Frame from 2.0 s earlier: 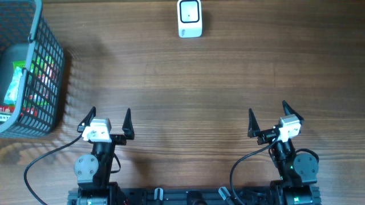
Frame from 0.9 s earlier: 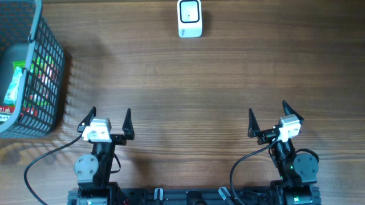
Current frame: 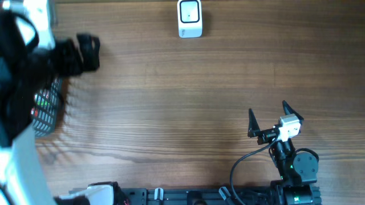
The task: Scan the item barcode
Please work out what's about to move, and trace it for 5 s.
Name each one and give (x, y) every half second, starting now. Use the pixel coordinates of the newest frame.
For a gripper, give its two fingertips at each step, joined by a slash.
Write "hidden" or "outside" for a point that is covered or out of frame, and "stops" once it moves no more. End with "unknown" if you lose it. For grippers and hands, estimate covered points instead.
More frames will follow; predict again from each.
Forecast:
teal packet: hidden (14, 86) (14, 86) (14, 86) (12, 85) (66, 90) (136, 98) (191, 104) stops
left gripper: (80, 35)/(96, 38) outside (10, 68)/(21, 73) (11, 67)/(21, 70) (5, 64)/(14, 69) (58, 74)/(70, 76) (128, 87)/(141, 84) (184, 100)/(200, 94) (187, 104)/(204, 104) (177, 112)/(190, 110) (184, 102)/(198, 102)

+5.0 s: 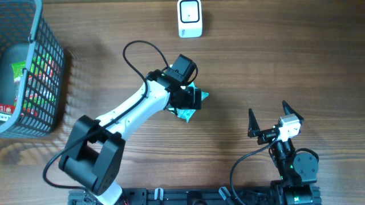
teal packet: (189, 102) (190, 102) (209, 103) (217, 104) stops
small orange and white pack: (47, 72) (47, 72) (47, 72) (47, 72) (47, 72) (41, 65) (27, 48) (13, 30) (133, 69) (186, 96) (194, 103)
left gripper: (184, 102)/(198, 102) (175, 107)/(185, 102) (198, 91)/(197, 106) (193, 77)/(192, 92) outside (17, 48)/(22, 63) (11, 36)/(17, 51) (6, 24)/(13, 40) (129, 63)/(137, 68) (181, 96)/(192, 97) (189, 106)/(204, 107)

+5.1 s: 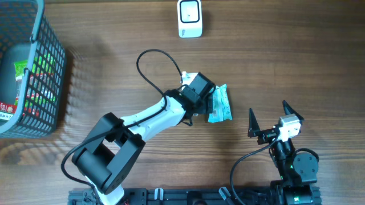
green snack bag: (34, 81) (34, 81) (34, 81) (27, 73) (12, 55) (22, 48) (131, 88) (156, 99) (159, 101) (157, 101) (158, 98)
left gripper: (189, 107)/(205, 108) outside outside (14, 58)/(21, 71) outside outside (152, 92)/(160, 91) (151, 88)/(161, 86) (153, 106)/(162, 102) (160, 99)/(170, 96) (143, 74)/(145, 85)

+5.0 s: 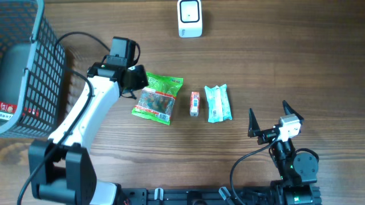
small orange and white pack: (194, 104) (194, 104) (194, 104) (204, 104) stops
green snack bag: (157, 98) (161, 98) (170, 103) (182, 105) stops
red stick sachet: (18, 109) (18, 109) (18, 109) (18, 109) (18, 109) (18, 109) (18, 109) (13, 99) (26, 81) (100, 85) (134, 88)
slim green and white box: (3, 116) (3, 116) (3, 116) (3, 116) hidden (3, 116) hidden hidden hidden (138, 62) (138, 62)
left gripper: (143, 73)/(145, 84) (146, 86)/(145, 97) (152, 94)/(151, 104) (165, 95)/(163, 106) (52, 14)/(66, 27) outside outside (6, 102)/(7, 116) outside (131, 73)/(139, 87) (134, 63)/(139, 77)

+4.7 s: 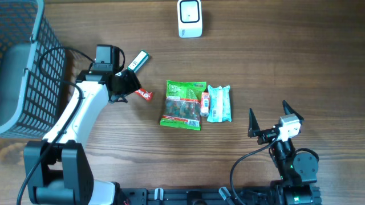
slim green and white box: (138, 62) (138, 62) (139, 62) (140, 66) (143, 67) (141, 76) (141, 77) (141, 77) (141, 77) hidden hidden
left gripper: (131, 73)/(139, 87) (137, 54)/(140, 68) (131, 57)/(130, 71) (139, 54)/(138, 69) (151, 66)/(146, 79) (143, 68)/(141, 84) (134, 63)/(137, 79) (97, 58)/(108, 73) (74, 55)/(90, 71) stops
right gripper: (250, 108)/(284, 101) (250, 108)/(284, 101) (250, 108)/(284, 101) (250, 108)/(284, 101) (250, 108)/(284, 101) (250, 108)/(284, 101) (250, 108)/(284, 101) (244, 90)/(276, 82) (184, 89)/(196, 75) (143, 94)/(147, 79) (137, 90)/(147, 79)

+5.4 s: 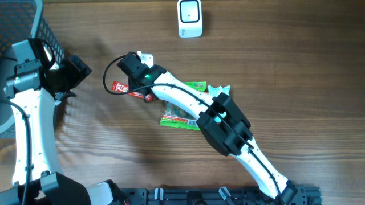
slim green and white box: hidden hidden (141, 77) hidden hidden hidden hidden hidden (142, 81) (146, 80) (148, 79)
right gripper: (133, 87)/(147, 79) (136, 84)/(146, 74) (140, 81)/(144, 68) (138, 86)/(145, 74) (136, 90)/(147, 80) (136, 91)/(147, 81) (136, 89)/(147, 80) (140, 88)/(148, 79) (145, 87)/(150, 77) (150, 82)/(155, 71) (156, 72)/(161, 61)

